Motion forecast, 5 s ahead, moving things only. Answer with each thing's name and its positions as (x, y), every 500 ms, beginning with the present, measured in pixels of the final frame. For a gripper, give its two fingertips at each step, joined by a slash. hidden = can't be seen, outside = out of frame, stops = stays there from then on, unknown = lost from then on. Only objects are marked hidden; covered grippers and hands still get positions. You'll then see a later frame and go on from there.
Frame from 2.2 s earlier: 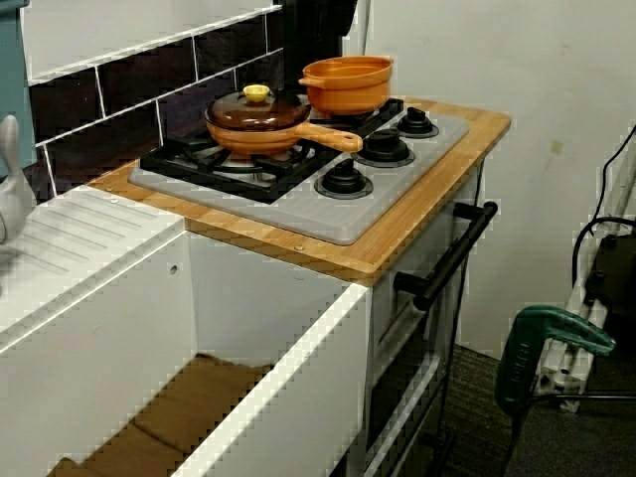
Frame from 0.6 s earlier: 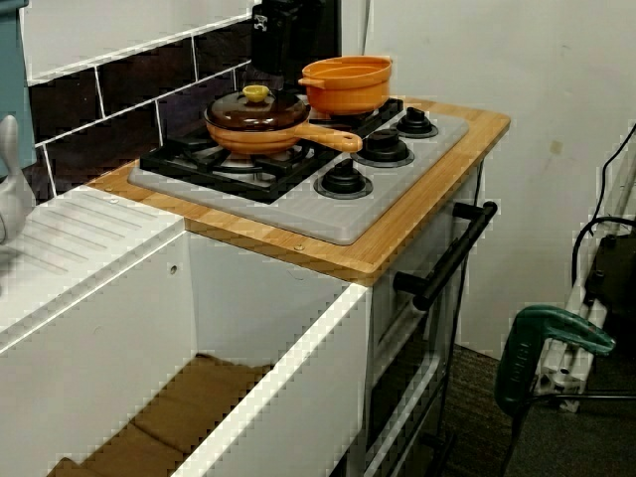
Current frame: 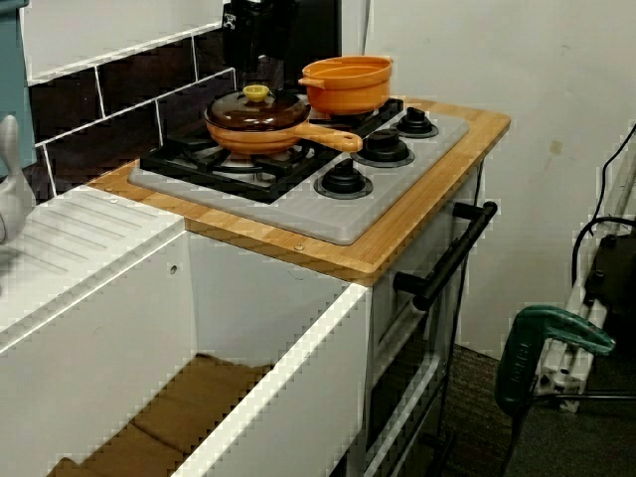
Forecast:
glass lid with yellow knob: (256, 108) (256, 108) (256, 108) (261, 107) (268, 106) (285, 83) (309, 45) (330, 17) (334, 30) (339, 43) (345, 52)
orange frying pan: (272, 130) (272, 130) (272, 130) (276, 129) (282, 127) (285, 125) stops
black robot gripper: (237, 70)/(275, 58) (239, 84)/(273, 73) (241, 98)/(271, 87) (247, 102)/(274, 92) (255, 99)/(279, 89) (274, 77)/(296, 67) (299, 41)/(320, 32) (321, 14)/(341, 6) (325, 26)/(344, 18) (330, 38)/(348, 29) (335, 47)/(354, 38)

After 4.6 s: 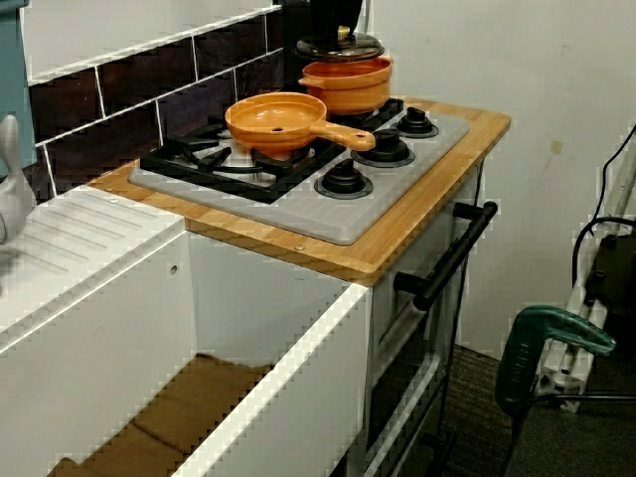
glass lid with yellow knob: (340, 46) (346, 54) (349, 60) (348, 62) (348, 63) stops
black robot gripper: (331, 41)/(349, 32) (336, 48)/(355, 40) (338, 53)/(358, 45) (335, 55)/(355, 47) (327, 58)/(353, 49) (317, 59)/(349, 48) (312, 61)/(347, 48) (316, 67)/(351, 54) (320, 73)/(356, 59) (324, 82)/(358, 67) (322, 104)/(357, 86)

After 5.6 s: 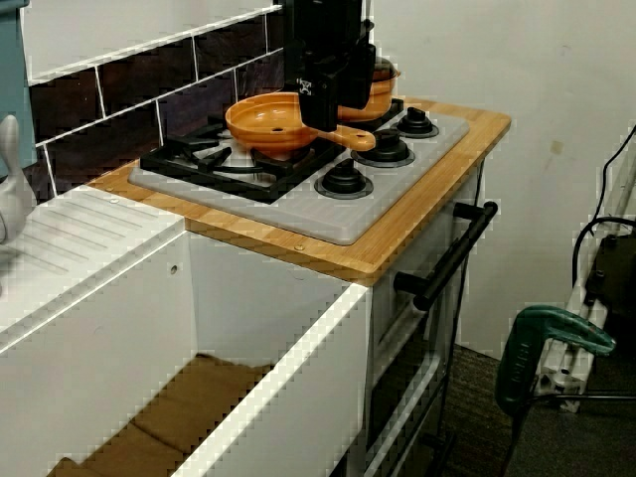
orange frying pan: (289, 123) (289, 123) (289, 123) (288, 123) (287, 120) (287, 111) (288, 84) (288, 58) (288, 50) (288, 41) (288, 44)
black robot gripper: (321, 131)/(355, 108) (327, 145)/(360, 123) (333, 155)/(362, 133) (340, 158)/(361, 135) (344, 156)/(361, 132) (345, 146)/(362, 120) (346, 119)/(365, 95) (347, 93)/(367, 71) (346, 88)/(367, 64) stops

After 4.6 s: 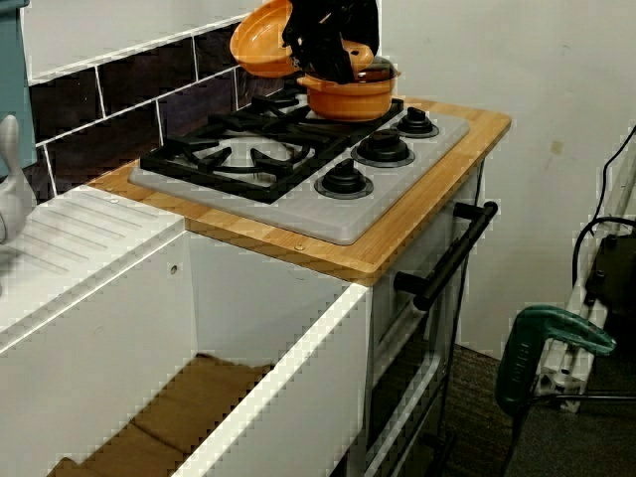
orange frying pan: (288, 40) (288, 45) (288, 45) (288, 36) (288, 27) (300, 10) (310, 0) (318, 0) (311, 8) (290, 30) (279, 62)
black robot gripper: (344, 82)/(367, 55) (344, 88)/(367, 61) (345, 86)/(367, 61) (344, 71)/(367, 51) (344, 57)/(367, 42) (353, 32)/(375, 26) (361, 16)/(382, 18) (366, 14)/(387, 20) (358, 33)/(382, 34) (338, 69)/(364, 59) (330, 101)/(357, 87)

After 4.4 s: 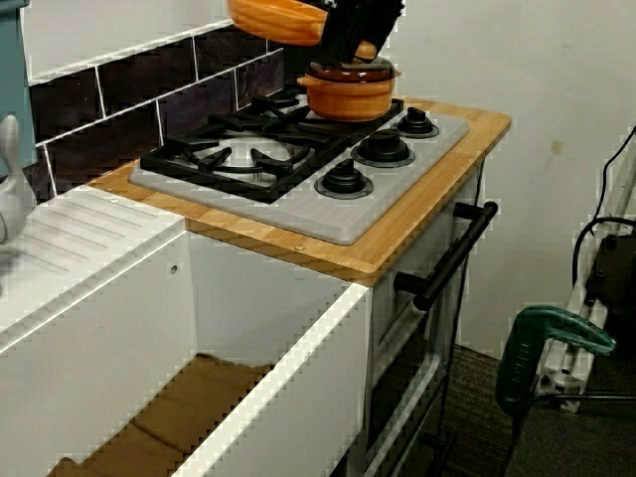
orange frying pan: (292, 24) (281, 56) (271, 88) (264, 114) (260, 136) (263, 133) stops
black robot gripper: (340, 63)/(366, 54) (332, 95)/(358, 82) (323, 127)/(351, 110) (318, 150)/(346, 132) (315, 167)/(344, 150) (317, 165)/(346, 148) (318, 163)/(348, 146) (310, 157)/(343, 139) (302, 151)/(338, 133) (292, 120)/(329, 104) (279, 73)/(318, 61)

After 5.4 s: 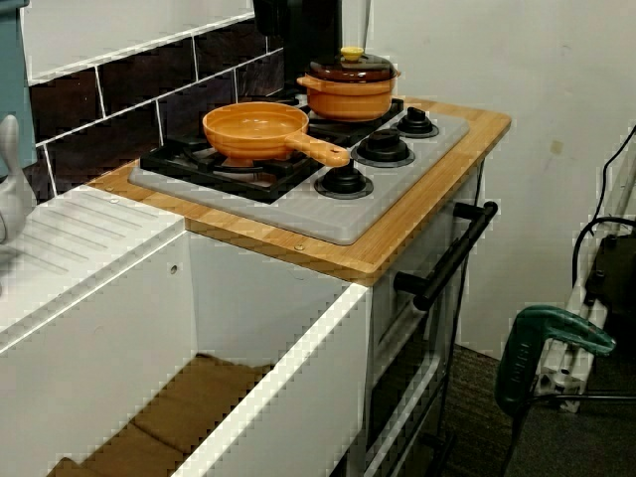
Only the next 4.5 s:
glass lid with yellow knob: (351, 67) (351, 67) (351, 67) (351, 67) (351, 67) (351, 67) (351, 67) (339, 57) (320, 38) (305, 24)
black robot gripper: (269, 36)/(309, 27) (287, 30)/(329, 24) (304, 24)/(349, 20) (319, 23)/(366, 21) (325, 39)/(372, 37) (331, 50)/(373, 48) (338, 58)/(369, 56) (330, 50)/(356, 47) (312, 30)/(337, 26) (297, 14)/(321, 10)

